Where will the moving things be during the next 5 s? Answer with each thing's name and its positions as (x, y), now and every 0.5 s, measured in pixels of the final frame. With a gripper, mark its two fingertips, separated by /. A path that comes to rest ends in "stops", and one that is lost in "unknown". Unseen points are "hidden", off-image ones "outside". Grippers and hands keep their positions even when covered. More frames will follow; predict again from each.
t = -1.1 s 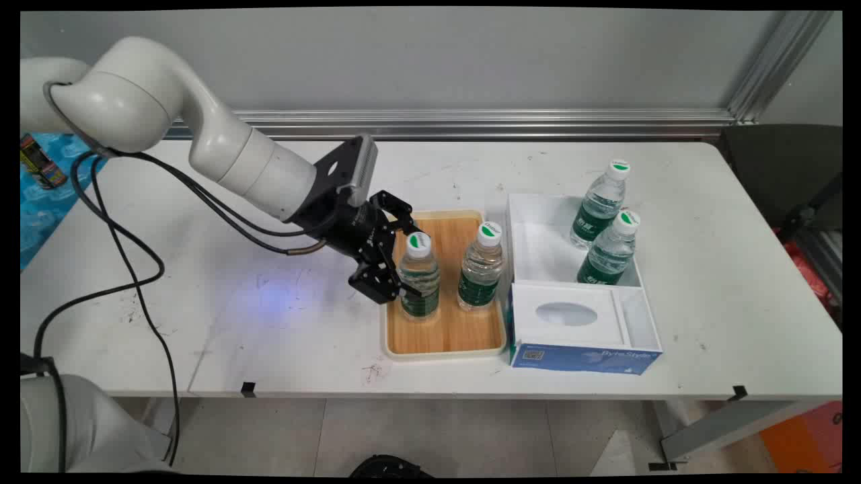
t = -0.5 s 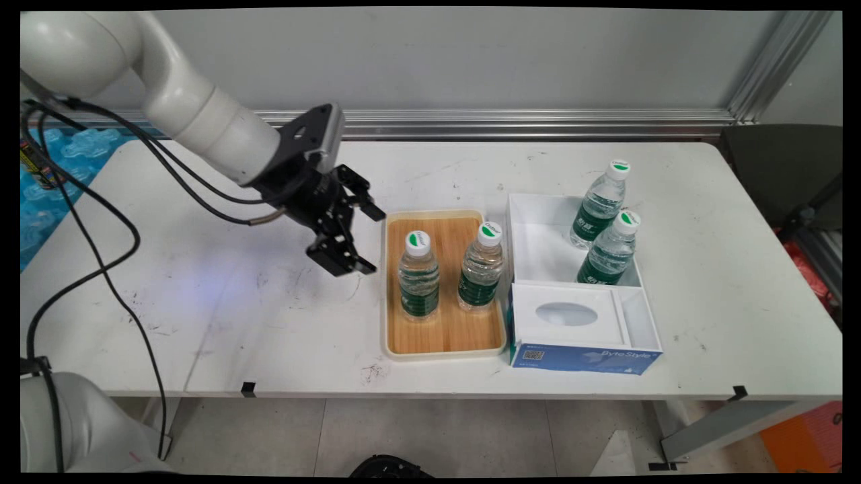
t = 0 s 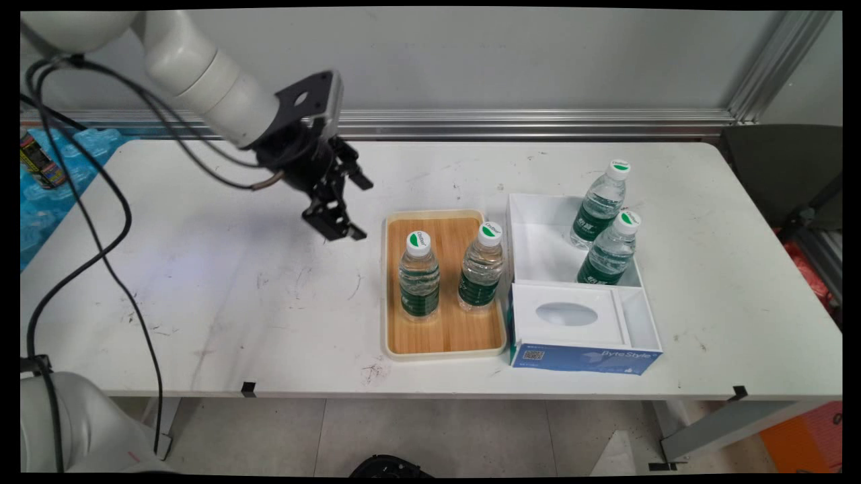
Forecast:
black robot gripper: (363, 237)/(370, 186) (422, 206)/(423, 157) (493, 198)/(490, 147) (561, 201)/(553, 148) (597, 226)/(588, 173) (616, 248)/(605, 195) (625, 263)/(615, 210) (626, 269)/(618, 221) (628, 266)/(620, 230) (628, 265)/(621, 232) (631, 247)/(623, 215)

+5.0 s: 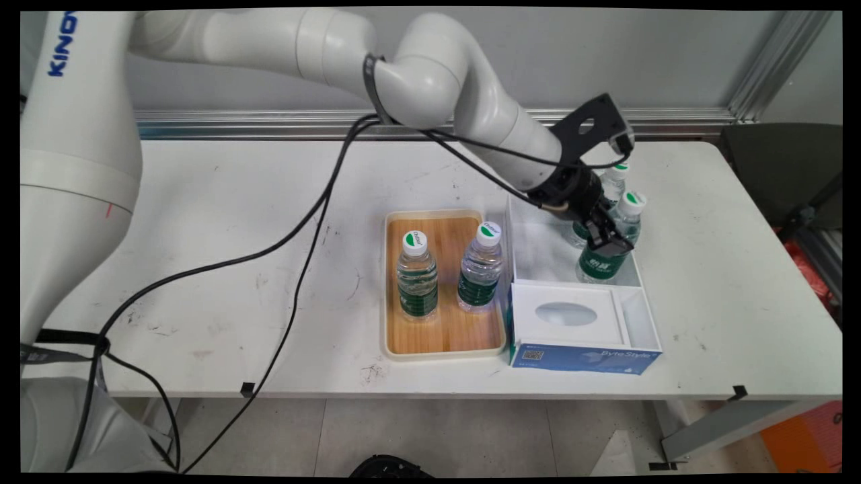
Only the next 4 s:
water bottle with green label: (611, 238) (587, 207) (550, 165) (523, 172) (495, 179) (470, 186) (470, 193) (470, 199) (470, 203)
black robot gripper: (631, 247)/(623, 215) (606, 215)/(599, 183) (568, 175)/(562, 142) (538, 181)/(534, 149) (508, 188)/(506, 155) (480, 194)/(479, 162) (481, 201)/(479, 169) (481, 208)/(480, 176) (482, 212)/(480, 180)

